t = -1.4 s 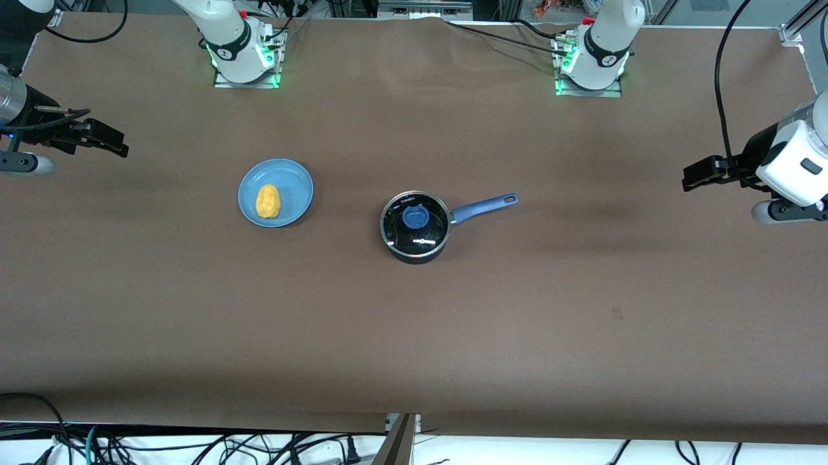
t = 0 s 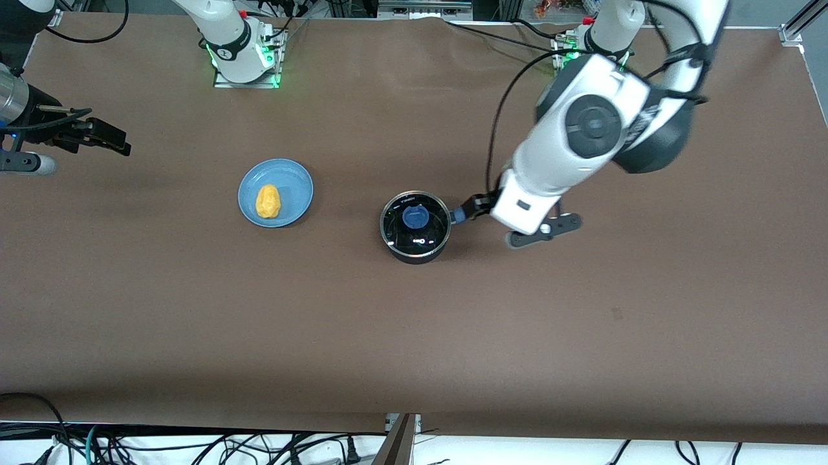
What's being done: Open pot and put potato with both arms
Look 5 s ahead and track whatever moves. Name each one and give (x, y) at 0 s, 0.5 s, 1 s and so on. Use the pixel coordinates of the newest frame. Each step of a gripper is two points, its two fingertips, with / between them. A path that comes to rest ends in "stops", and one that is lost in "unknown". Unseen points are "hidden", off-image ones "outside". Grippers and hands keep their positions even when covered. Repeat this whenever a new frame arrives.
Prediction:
glass lid with blue knob: (415, 223) (415, 223) (415, 223) (415, 223) (415, 223) (415, 223) (417, 226) (434, 239) (535, 266) (634, 263) (654, 254)
robot's left gripper: (471, 214)/(512, 202) (410, 218)/(448, 209) (398, 215)/(434, 208) (400, 217)/(435, 211) (397, 221)/(433, 214) (403, 222)/(428, 218) (403, 223)/(428, 218) (419, 233)/(446, 227) (535, 264)/(563, 266) (631, 260)/(656, 268) (653, 250)/(677, 259)
robot's right gripper: (80, 148)/(127, 151) (82, 147)/(129, 149) (82, 146)/(129, 149) (82, 146)/(129, 149) (82, 146)/(129, 149) (82, 146)/(129, 149) (82, 146)/(129, 148) (83, 145)/(130, 148) (131, 153)/(176, 152) (202, 194)/(241, 192) (239, 198)/(273, 197)

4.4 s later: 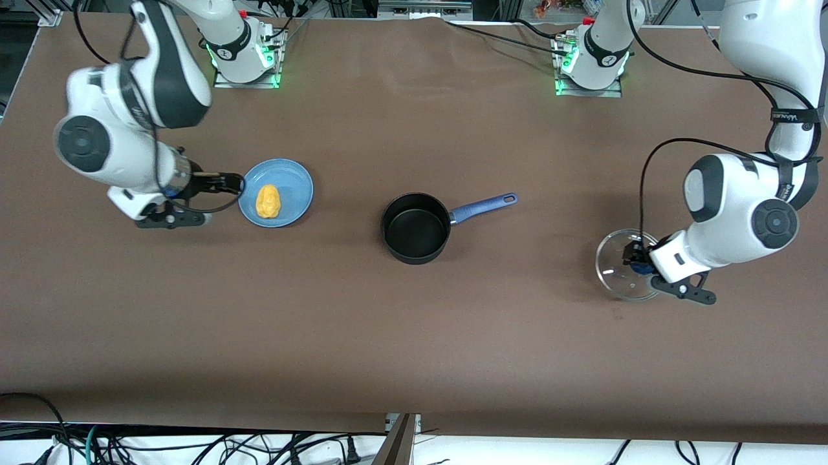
glass lid with blue knob: (631, 265) (654, 254) stops
yellow potato: (268, 201) (268, 201) (268, 201) (268, 201) (277, 194) (337, 203) (398, 226) (414, 233) (416, 235) stops
robot's left gripper: (626, 261)/(651, 269) (652, 250)/(676, 259) (653, 249)/(680, 258) (667, 238)/(703, 250) (696, 212)/(742, 217) (688, 184)/(736, 183) stops
robot's right gripper: (195, 192)/(234, 190) (238, 197)/(272, 197) (249, 205)/(281, 204) (259, 205)/(280, 204) (258, 195)/(281, 195) (326, 201)/(349, 207) (394, 229)/(416, 236) (404, 227)/(426, 233) (400, 227)/(430, 234) (371, 224)/(407, 235) (233, 221)/(279, 228)

